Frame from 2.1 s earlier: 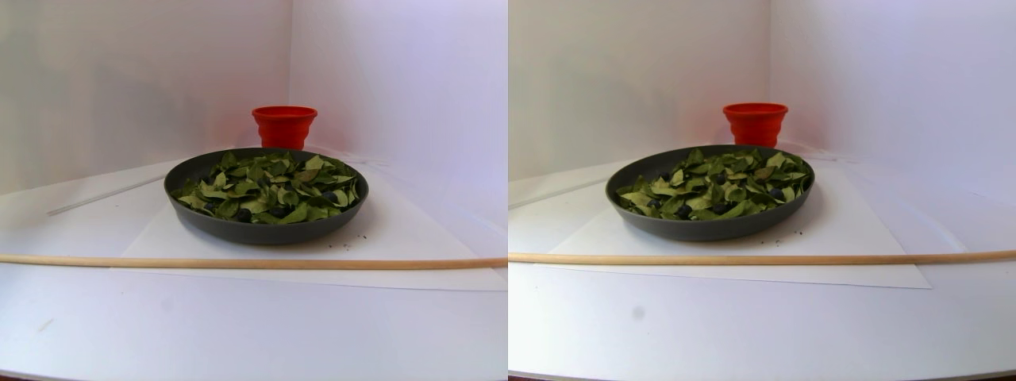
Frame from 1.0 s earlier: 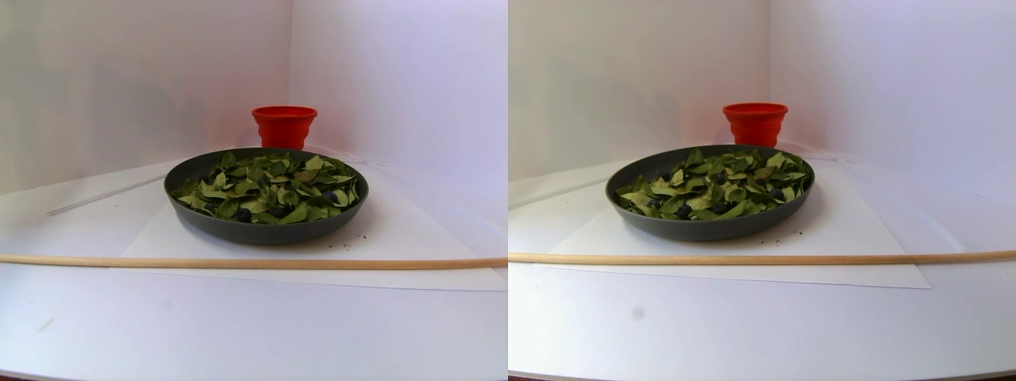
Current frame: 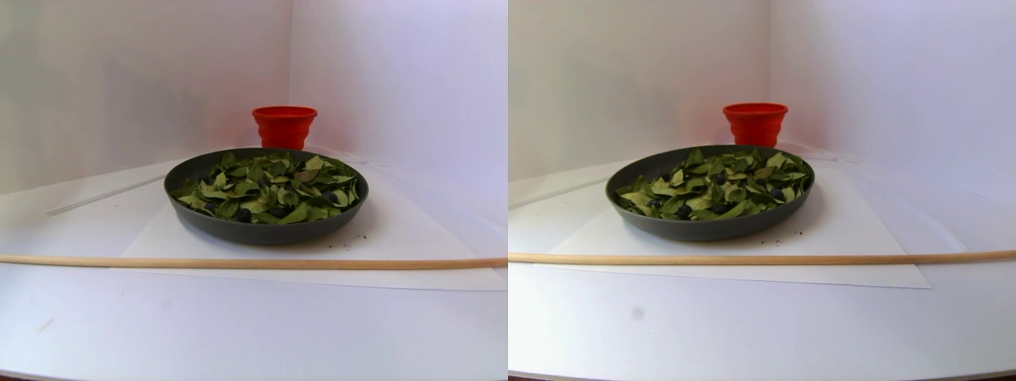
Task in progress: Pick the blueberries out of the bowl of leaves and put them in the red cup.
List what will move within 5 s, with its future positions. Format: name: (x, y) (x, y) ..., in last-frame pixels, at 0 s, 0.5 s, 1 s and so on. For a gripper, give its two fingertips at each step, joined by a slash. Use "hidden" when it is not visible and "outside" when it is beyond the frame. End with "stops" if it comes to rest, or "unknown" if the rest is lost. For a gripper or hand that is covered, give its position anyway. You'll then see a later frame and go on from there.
black gripper with pink fingertips: outside outside outside outside outside outside (230, 36)/(262, 35) (224, 52)/(255, 51) (222, 76)/(254, 76) (226, 99)/(259, 100) (226, 119)/(261, 121)

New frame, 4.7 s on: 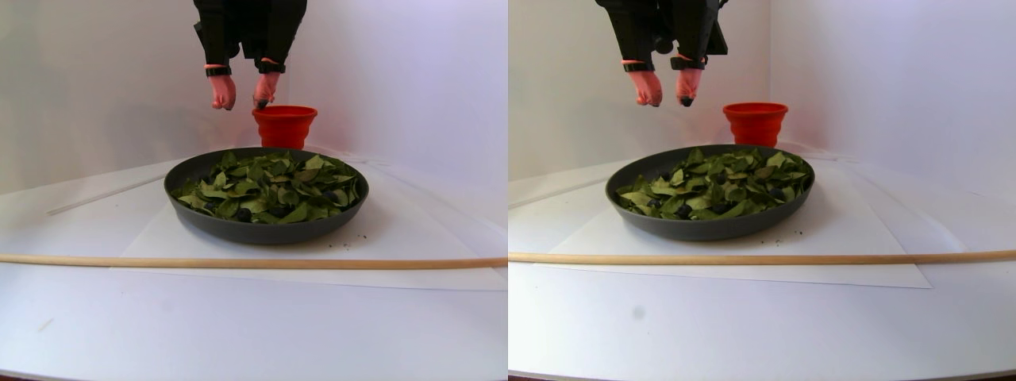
black gripper with pink fingertips: (225, 108)/(260, 110) (226, 126)/(262, 128) (227, 143)/(264, 146) (227, 160)/(264, 161) (227, 178)/(265, 176) (224, 191)/(261, 190) (226, 200)/(263, 198) (226, 205)/(261, 204) (224, 210)/(258, 209) stops

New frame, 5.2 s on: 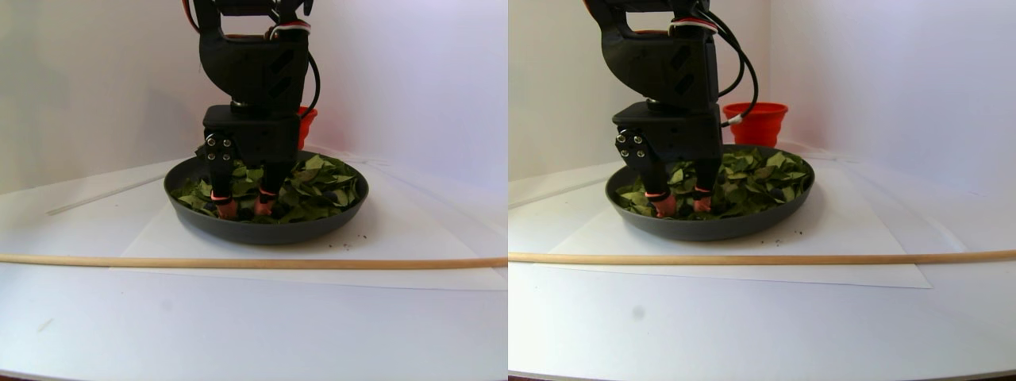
blueberry: hidden hidden hidden hidden hidden hidden (257, 160) (262, 141) (268, 119) (273, 109) (280, 104)
black gripper with pink fingertips: (229, 219)/(260, 217) (231, 221)/(260, 219) (231, 221)/(260, 220) (228, 220)/(265, 218) (234, 202)/(266, 199) (240, 183)/(266, 180) (246, 164)/(268, 160) (251, 144)/(273, 141) (257, 122)/(278, 117) (264, 113)/(282, 109) (270, 107)/(288, 104)

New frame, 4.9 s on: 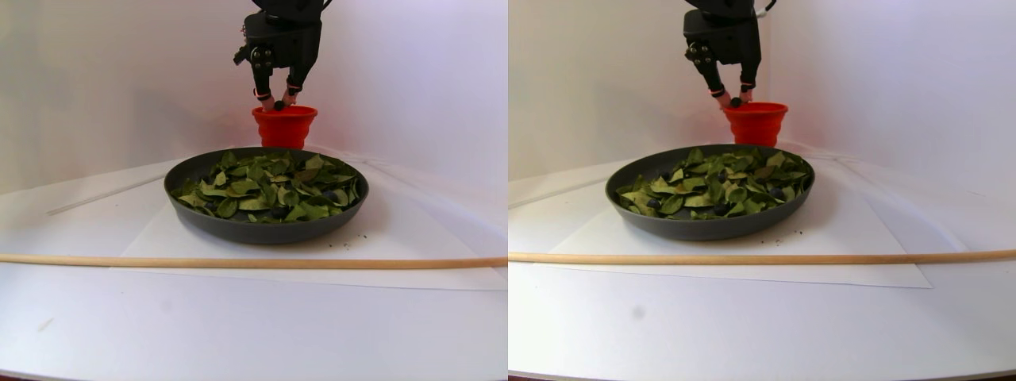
black gripper with pink fingertips: (270, 108)/(287, 105) (273, 105)/(290, 100) (273, 102)/(290, 97) (279, 100)/(295, 95) (277, 100)/(298, 96) (276, 102)/(299, 99) (273, 106)/(297, 102) (270, 110)/(294, 108) (262, 113)/(288, 110) (257, 115)/(284, 112) (253, 120)/(283, 118)

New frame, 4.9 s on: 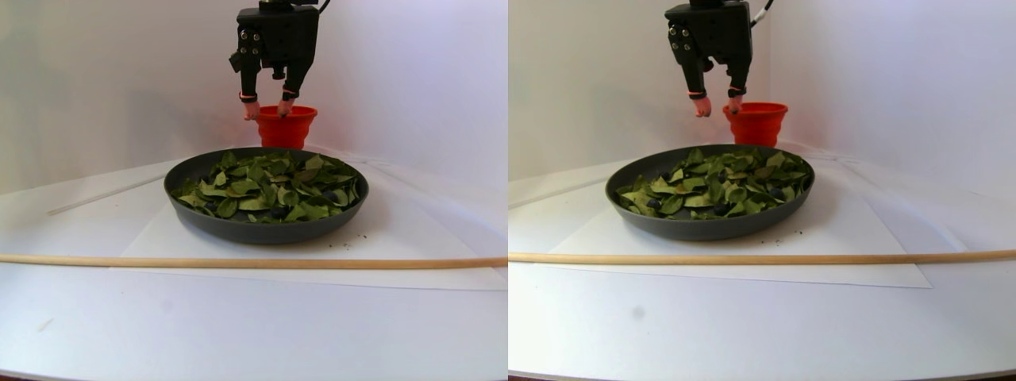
black gripper with pink fingertips: (254, 119)/(283, 117) (251, 124)/(283, 122) (249, 138)/(282, 136) (248, 152)/(281, 150) (249, 162)/(281, 160) (249, 168)/(281, 166) (247, 173)/(278, 171) (245, 177)/(275, 175) (246, 180)/(276, 179) stops

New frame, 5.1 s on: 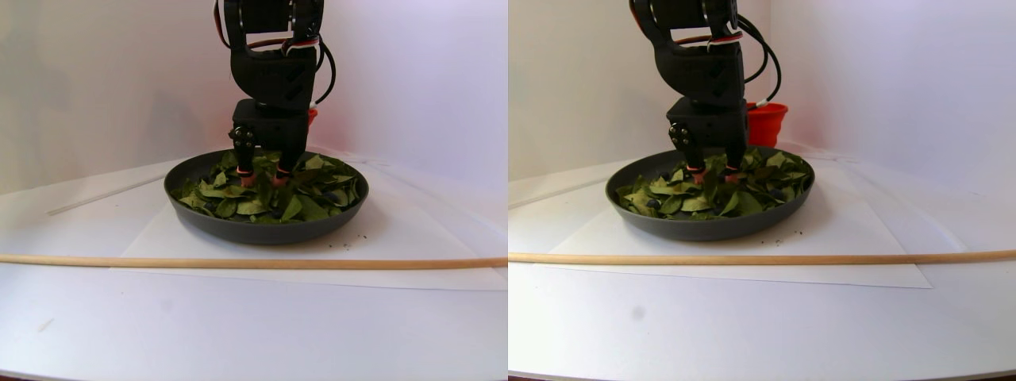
blueberry: hidden hidden hidden hidden hidden (265, 170) (265, 159) (268, 149) (276, 138) (282, 124) (286, 114)
black gripper with pink fingertips: (248, 187)/(278, 187) (248, 187)/(278, 187) (248, 187)/(276, 187) (251, 186)/(275, 185) (253, 183)/(275, 181) (254, 174)/(276, 172) (254, 163)/(276, 161) (257, 153)/(279, 150) (264, 143)/(286, 139) (271, 129)/(293, 125) (275, 119)/(297, 116)

